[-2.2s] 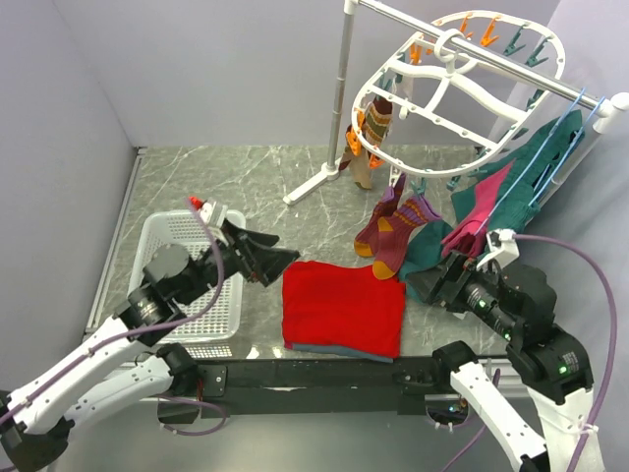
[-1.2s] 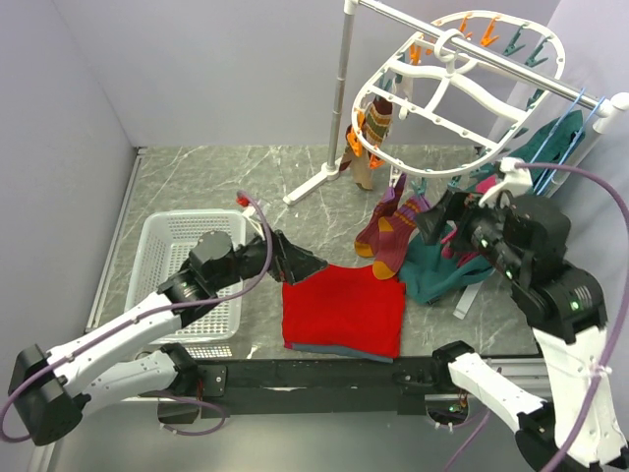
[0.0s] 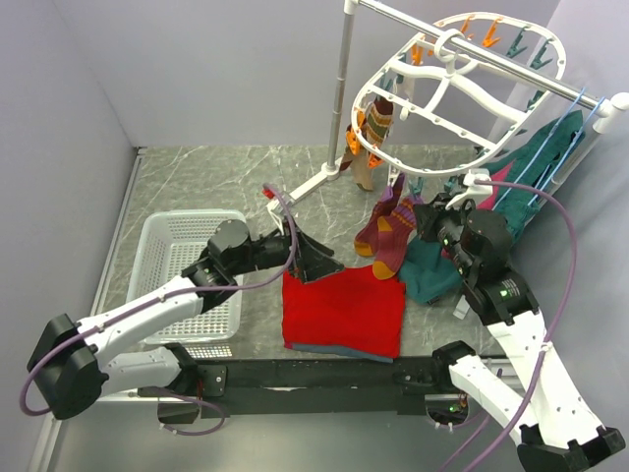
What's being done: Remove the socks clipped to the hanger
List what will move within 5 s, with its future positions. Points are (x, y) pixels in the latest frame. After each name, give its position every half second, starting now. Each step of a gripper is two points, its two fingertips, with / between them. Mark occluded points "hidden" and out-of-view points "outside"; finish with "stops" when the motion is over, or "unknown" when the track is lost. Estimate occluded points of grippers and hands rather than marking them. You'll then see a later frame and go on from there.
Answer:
maroon sock with purple cuff: (395, 234) (390, 236) (385, 240) (386, 241) (390, 242) (393, 260) (396, 261) (397, 263) (398, 264) (374, 257) (304, 236)
robot's left gripper: (334, 253)/(344, 266) (352, 234)/(366, 245) (370, 233)/(385, 246) (380, 242)/(398, 253) (393, 255)/(393, 255) (390, 283)/(390, 283) (394, 294)/(394, 294) (396, 295)/(396, 295) (397, 297)/(397, 297) (395, 298)/(395, 298) (339, 258)/(339, 258)
robot's right gripper: (415, 204)/(418, 204) (407, 195)/(408, 195) (396, 202)/(397, 202) (395, 204)/(396, 204) (399, 208)/(412, 208) (401, 196)/(427, 195) (402, 191)/(429, 188) (403, 185)/(428, 182) (405, 185)/(427, 183) (414, 181)/(419, 180) (410, 183)/(417, 183)

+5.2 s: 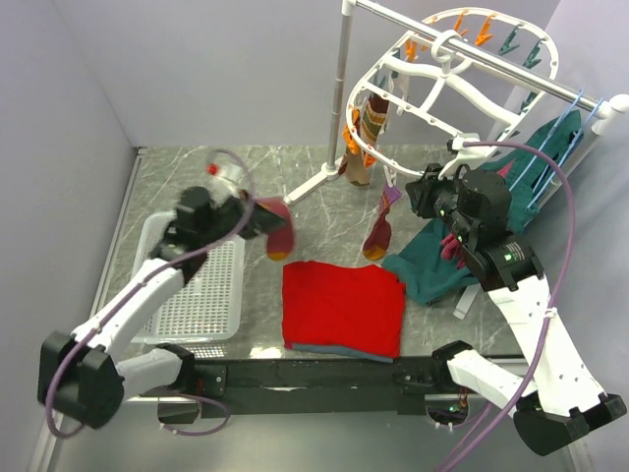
maroon sock with purple cuff: (275, 227) (209, 232) (195, 252) (200, 260) (188, 261) stops
tan striped sock: (358, 153) (355, 153) (353, 153) (352, 153) (352, 153) (352, 153) (353, 155) (362, 159) (365, 163) stops
robot's left gripper: (285, 219)/(285, 219) (211, 206)/(211, 206) (197, 242)/(208, 218) (200, 240)/(213, 218) (170, 236)/(188, 208) (212, 239)/(229, 217) (315, 231)/(334, 231) (356, 219)/(376, 229) (375, 219)/(392, 231) (388, 216)/(396, 222) (379, 219)/(398, 227)
robot's right gripper: (408, 184)/(415, 184) (405, 184)/(412, 184) (404, 186)/(411, 185) (403, 186)/(410, 186) (403, 186)/(410, 186) (402, 187)/(408, 187) (403, 190)/(410, 189) (400, 204)/(418, 203) (403, 220)/(433, 220) (390, 210)/(416, 207) (381, 202)/(408, 200)

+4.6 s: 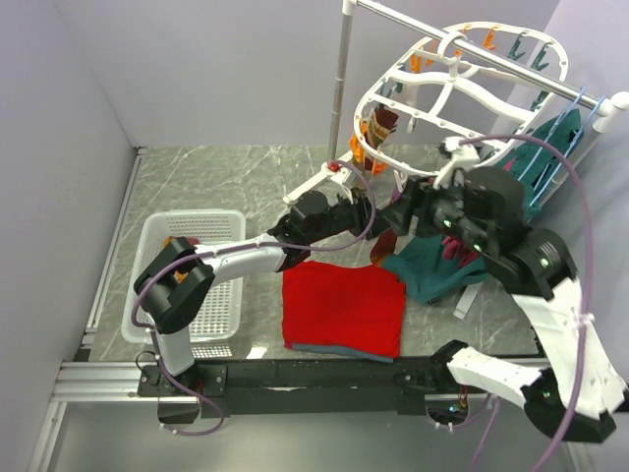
maroon sock with purple cuff: (388, 228) (382, 230) (382, 230) (386, 244) (387, 241) (390, 241) (391, 241) (392, 242) (392, 243) (390, 247) (382, 260)
tan striped sock: (366, 162) (367, 165) (366, 165) (367, 170) (365, 173) stops
robot's left gripper: (387, 215)/(397, 222) (381, 221)/(397, 227) (389, 223)/(390, 223) (391, 233)/(392, 233) (392, 232)/(392, 232) (393, 235)/(393, 235) (393, 236)/(393, 236) (394, 239)/(394, 239) (394, 241)/(394, 242) (394, 243)/(395, 243) (388, 251)/(388, 251)
robot's right gripper: (381, 208)/(408, 205) (383, 199)/(410, 198) (383, 180)/(408, 183) (396, 178)/(418, 182) (405, 186)/(424, 189) (417, 185)/(438, 189) (417, 187)/(436, 191) (419, 183)/(438, 187) (420, 176)/(439, 181) (417, 178)/(431, 181) (423, 178)/(431, 179)

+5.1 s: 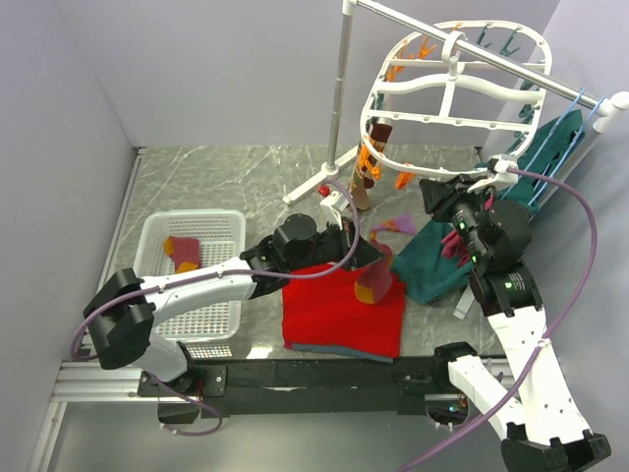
maroon sock with purple cuff: (380, 263) (321, 256) (245, 242) (209, 257) (204, 267) stops
tan striped sock: (363, 177) (362, 177) (361, 178) (361, 177) (361, 175) (361, 175) (362, 177) (362, 180) (363, 185) (360, 201) (371, 215)
white oval clip hanger: (455, 98) (455, 99) (455, 100) (455, 101) (455, 100) (454, 100) (455, 103) (457, 108) (458, 115) (458, 123) (455, 121)
robot's left gripper: (385, 255)/(385, 255) (351, 249)/(351, 249) (229, 208)/(229, 208) (181, 243)/(190, 232) (189, 224)/(204, 207) (305, 210)/(328, 216) (337, 190)/(354, 197) (362, 181)/(363, 181) (362, 191)/(362, 191) (363, 211)/(363, 211) (371, 227)/(371, 227)
robot's right gripper: (423, 179)/(431, 180) (424, 177)/(432, 178) (425, 179)/(433, 180) (423, 182)/(432, 182) (417, 183)/(425, 184) (421, 187)/(429, 188) (423, 191)/(431, 192) (427, 195)/(434, 196) (415, 204)/(448, 207) (405, 227)/(436, 219) (395, 249)/(421, 236)

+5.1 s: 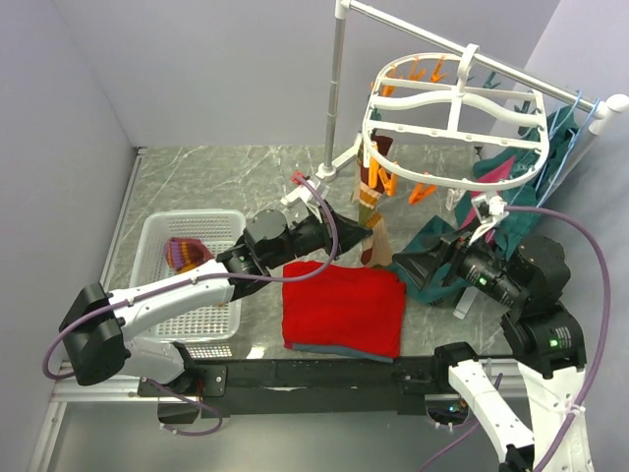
robot's left gripper: (372, 230)/(372, 230) (384, 240)/(384, 240) (387, 239)/(387, 239) (367, 225)/(381, 237) (364, 177)/(367, 182) (377, 163)/(377, 166) (380, 157)/(380, 159) (382, 148)/(380, 151) (384, 153)/(378, 154) (390, 154)/(385, 154) (389, 154)/(387, 154)
robot's right gripper: (393, 251)/(418, 237) (376, 253)/(394, 244) (355, 260)/(366, 254) (367, 251)/(367, 251) (364, 254)/(364, 254) (365, 254)/(365, 254) stops

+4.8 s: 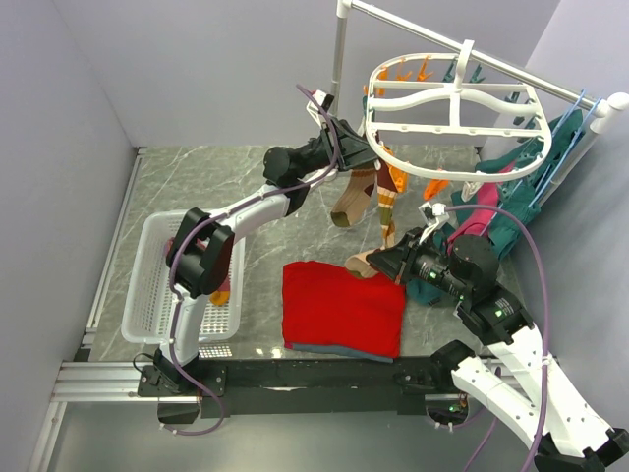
tan striped sock: (375, 225) (378, 227) (379, 243) (379, 278) (380, 279) (374, 279) (363, 279) (361, 279) (337, 270) (258, 231) (210, 210)
robot's left gripper: (390, 152)/(387, 152) (389, 156)/(386, 156) (393, 154)/(391, 156) (394, 154)/(394, 156) (381, 173)/(386, 174) (355, 187)/(364, 190) (339, 265)/(344, 284) (346, 288)/(357, 305) (341, 278)/(341, 278) (259, 203)/(259, 203) (197, 187)/(197, 187)
robot's right gripper: (366, 254)/(366, 254) (368, 264)/(368, 264) (366, 268)/(366, 268) (370, 277)/(370, 277) (372, 276)/(372, 276) (366, 278)/(366, 278) (351, 279)/(351, 279) (351, 283)/(351, 283) (351, 286)/(355, 280) (352, 291)/(366, 280) (354, 291)/(369, 278)

